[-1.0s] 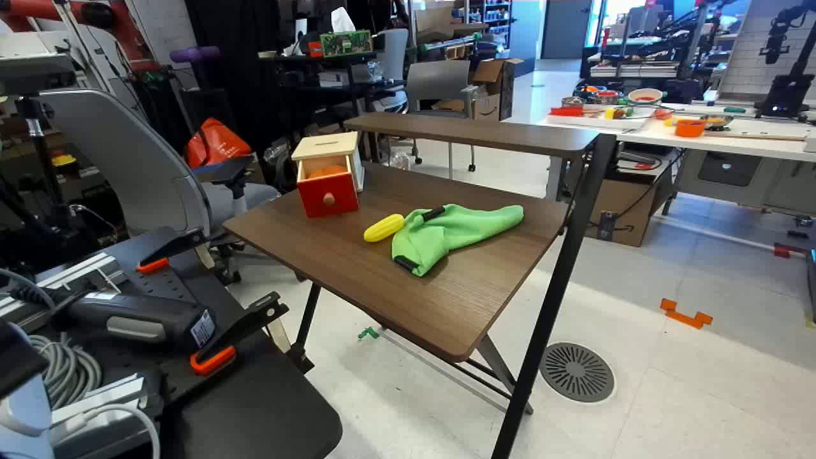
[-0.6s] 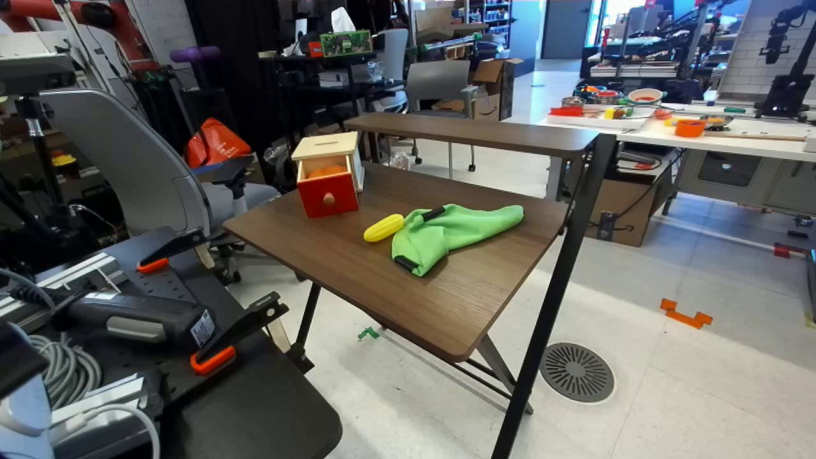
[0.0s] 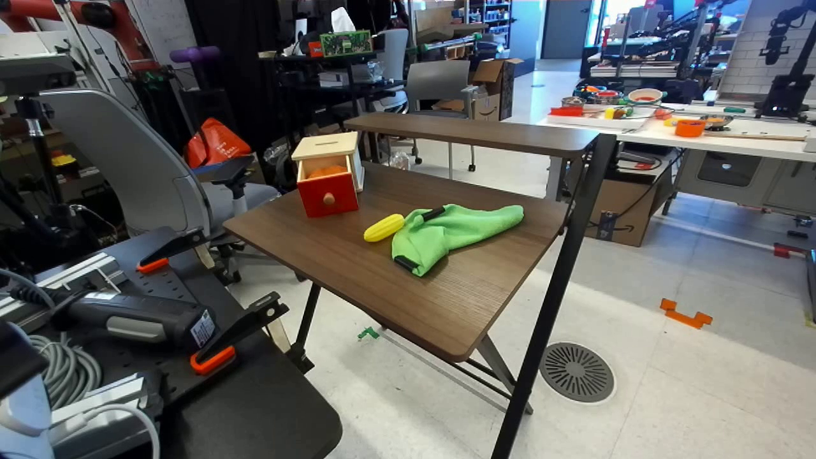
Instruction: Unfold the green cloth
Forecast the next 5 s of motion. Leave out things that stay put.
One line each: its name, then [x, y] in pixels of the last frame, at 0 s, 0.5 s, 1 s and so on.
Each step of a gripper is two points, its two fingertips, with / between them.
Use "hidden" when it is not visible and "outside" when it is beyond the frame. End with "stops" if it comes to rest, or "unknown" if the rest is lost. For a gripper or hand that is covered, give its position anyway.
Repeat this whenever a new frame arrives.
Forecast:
green cloth: [447, 233] [447, 233] [447, 233] [447, 233] [447, 233] [448, 233] [448, 233] [449, 233] [452, 226] [455, 229] [457, 247]
gripper: outside [256, 24]/[237, 27] [360, 137]/[341, 131] [415, 193]/[396, 184] [425, 218]/[406, 209] [422, 223]/[405, 216] [423, 227]/[417, 225] [429, 218]/[429, 218] [441, 185]/[441, 185] [452, 206]/[452, 206] [435, 298]/[435, 298]

